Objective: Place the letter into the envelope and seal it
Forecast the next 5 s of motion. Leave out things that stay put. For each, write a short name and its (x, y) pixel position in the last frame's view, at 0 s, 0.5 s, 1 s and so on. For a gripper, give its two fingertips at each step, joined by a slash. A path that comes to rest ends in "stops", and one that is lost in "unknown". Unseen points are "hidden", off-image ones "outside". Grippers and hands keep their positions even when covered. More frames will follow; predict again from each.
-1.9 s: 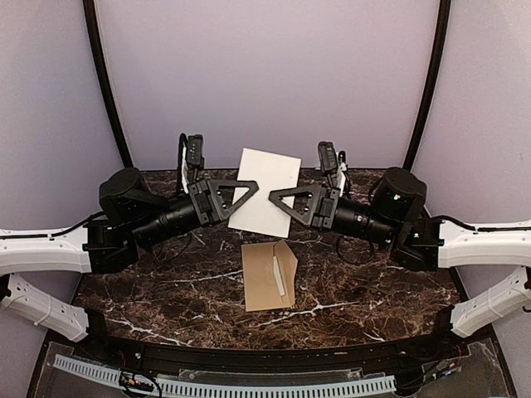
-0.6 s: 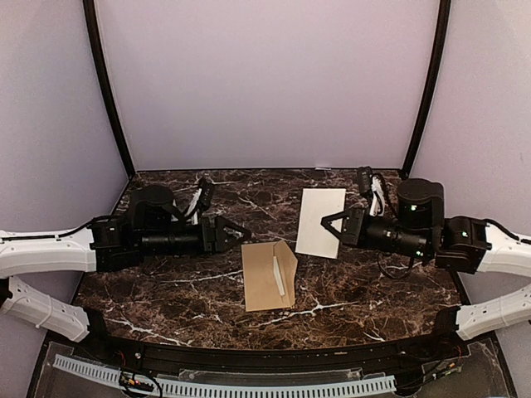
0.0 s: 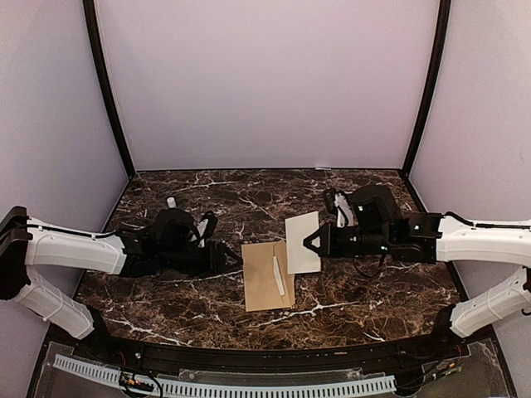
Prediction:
white folded letter: (303, 243) (295, 252) (293, 259) (292, 265) (292, 269) (293, 271) (294, 272) (292, 276) (289, 278) (285, 278) (283, 278)
robot's left gripper: (229, 266)/(242, 262) (232, 281)/(244, 278) (236, 286)/(245, 283) (241, 285)/(249, 283) (242, 286)/(248, 284) (245, 287)/(249, 286) stops
robot's right gripper: (305, 242)/(305, 242) (298, 250)/(298, 250) (294, 258)/(294, 258) (294, 263)/(294, 263) (296, 267)/(296, 267) (297, 269)/(297, 269) (299, 270)/(299, 270) (300, 275)/(300, 275) (296, 276)/(296, 276) (290, 279)/(290, 279) (287, 278)/(287, 278)

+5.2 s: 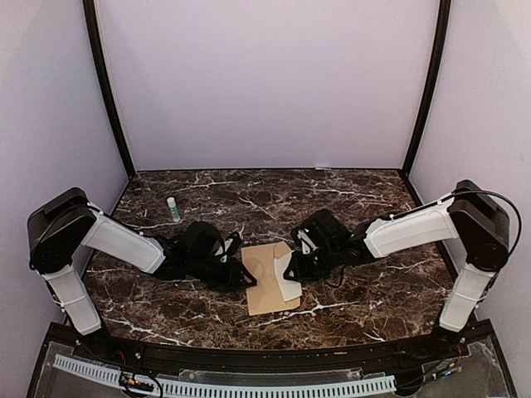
robot's left gripper: (247, 284)/(255, 282) (236, 270)/(251, 265) (234, 280)/(249, 276) (237, 284)/(250, 280) (238, 283)/(251, 280) (241, 283)/(251, 280) (244, 283)/(253, 280) (245, 283)/(254, 280) (246, 283)/(255, 280) (245, 283)/(255, 280) (244, 292)/(254, 288)
robot's right gripper: (285, 276)/(290, 276) (284, 263)/(300, 263) (284, 271)/(301, 271) (286, 270)/(302, 269) (286, 268)/(301, 267) (285, 270)/(300, 269) (283, 271)/(296, 270) (279, 275)/(292, 273) (273, 277)/(285, 275) (274, 273)/(292, 271) (278, 282)/(295, 281)

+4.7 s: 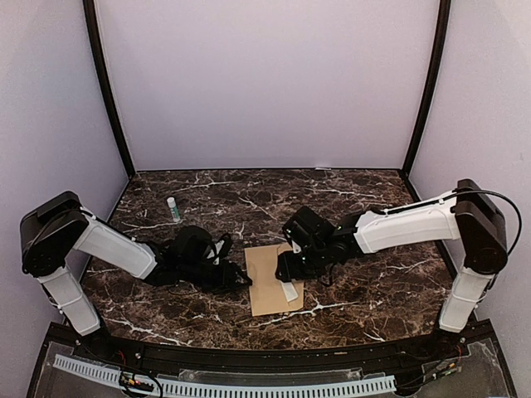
robot's left gripper: (241, 286)/(251, 283) (246, 295)/(256, 292) (248, 296)/(258, 293) (249, 296)/(258, 293) (250, 297)/(259, 294) (248, 296)/(259, 293) (249, 290)/(260, 287) (250, 287)/(261, 284) (253, 286)/(263, 283) (239, 269)/(257, 265) (179, 208)/(201, 200)
robot's right gripper: (277, 275)/(295, 274) (278, 284)/(296, 282) (279, 287)/(296, 285) (277, 290)/(293, 288) (271, 291)/(288, 289) (272, 291)/(291, 288) (273, 280)/(293, 278) (273, 279)/(292, 277) (271, 279)/(287, 276) (266, 257)/(291, 254) (300, 220)/(331, 221)

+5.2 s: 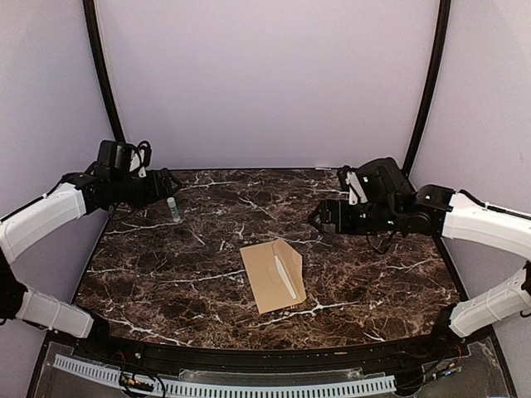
green and white glue stick: (173, 210) (173, 210) (173, 210) (174, 210) (174, 209) (198, 208) (227, 228) (242, 243) (246, 244) (260, 227) (270, 211)
white glue cap: (171, 201) hidden hidden hidden hidden (202, 196) (216, 213) (230, 226) (234, 226) (252, 210) (264, 193)
robot's left gripper: (160, 195)/(182, 186) (164, 196)/(188, 191) (168, 205)/(184, 203) (169, 202)/(180, 201) (169, 202)/(176, 201) (187, 180)/(192, 179) (232, 217)/(234, 216) (247, 226)/(248, 225) (250, 227)/(251, 227) (240, 212)/(246, 206) (252, 210)/(259, 205)
robot's right gripper: (310, 219)/(340, 221) (316, 225)/(345, 228) (316, 229)/(344, 232) (316, 229)/(343, 233) (316, 229)/(343, 234) (313, 220)/(332, 218) (277, 251)/(288, 241) (245, 272)/(253, 260) (246, 262)/(248, 259) (258, 245)/(261, 243) (266, 226)/(269, 225)

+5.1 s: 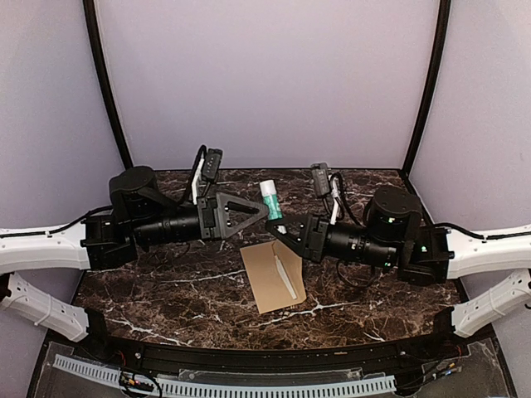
green and white glue stick: (273, 206) (275, 206) (277, 209) (277, 212) (264, 216) (267, 248) (273, 263) (273, 265) (274, 267) (276, 268) (272, 282)
white glue cap: (268, 187) (269, 187) (272, 189) (271, 192) (260, 195) (270, 229) (279, 245) (279, 248) (280, 250) (282, 252) (291, 235)
robot's left gripper: (261, 214)/(267, 210) (277, 217)/(282, 214) (276, 207)/(282, 202) (284, 212)/(287, 211) (266, 210)/(269, 208) (271, 251)/(275, 254) (277, 263)/(281, 266) (278, 264)/(281, 267) (278, 268)/(281, 272) (280, 270)/(283, 274) (277, 284)/(280, 288)
robot's right gripper: (267, 224)/(271, 223) (268, 224)/(271, 222) (271, 229)/(274, 228) (274, 229)/(277, 228) (290, 228)/(303, 225) (277, 225)/(294, 225) (267, 241)/(275, 241) (269, 241)/(273, 241) (272, 243)/(276, 243) (274, 243)/(278, 243) (286, 224)/(290, 225)

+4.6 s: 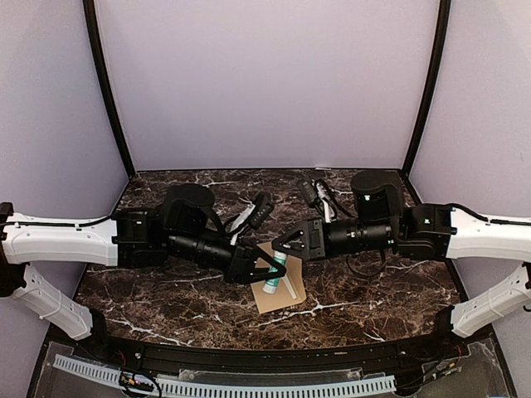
green and white glue stick: (276, 269) (271, 286) (252, 265) (213, 240) (176, 221) (139, 202) (142, 202) (159, 205) (203, 215) (247, 229) (258, 235)
white glue cap: (282, 252) (293, 231) (311, 229) hidden hidden hidden (310, 208) (310, 208) hidden hidden hidden
robot's left gripper: (280, 270)/(284, 274) (277, 284)/(280, 288) (255, 261)/(259, 264) (171, 187)/(176, 187) (139, 201)/(146, 201) (137, 199)/(144, 199) (138, 199)/(145, 200) (148, 200)/(153, 199) (206, 212)/(205, 213) (259, 223)/(258, 226) (267, 230)/(266, 233)
robot's right gripper: (275, 243)/(279, 243) (287, 223)/(291, 223) (304, 221)/(310, 222) (307, 209)/(313, 209) (309, 202)/(314, 202) (310, 199)/(315, 199) (304, 201)/(318, 201) (305, 183)/(326, 184) (268, 195)/(281, 191) (248, 210)/(253, 206) (247, 213)/(250, 211)

